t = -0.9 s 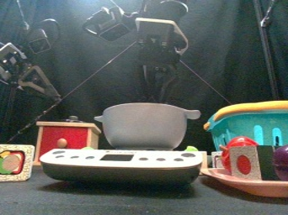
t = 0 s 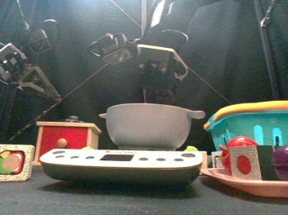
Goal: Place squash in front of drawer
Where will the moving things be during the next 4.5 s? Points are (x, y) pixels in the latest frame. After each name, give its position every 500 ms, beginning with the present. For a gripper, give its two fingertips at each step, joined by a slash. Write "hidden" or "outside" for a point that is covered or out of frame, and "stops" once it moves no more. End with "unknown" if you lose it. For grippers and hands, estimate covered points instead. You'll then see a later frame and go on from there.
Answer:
orange toy bell pepper: hidden hidden (144, 93) (169, 74) (194, 56) (202, 54) (121, 71) (56, 102) (40, 133) (34, 155)
right gripper: (146, 132)/(157, 126) (138, 114)/(149, 111) (136, 95)/(147, 96) (158, 68)/(167, 85) (181, 42)/(187, 74) (189, 37)/(196, 75) (105, 60)/(128, 82) (33, 99)/(66, 108) (16, 123)/(53, 129) (11, 138)/(50, 143)

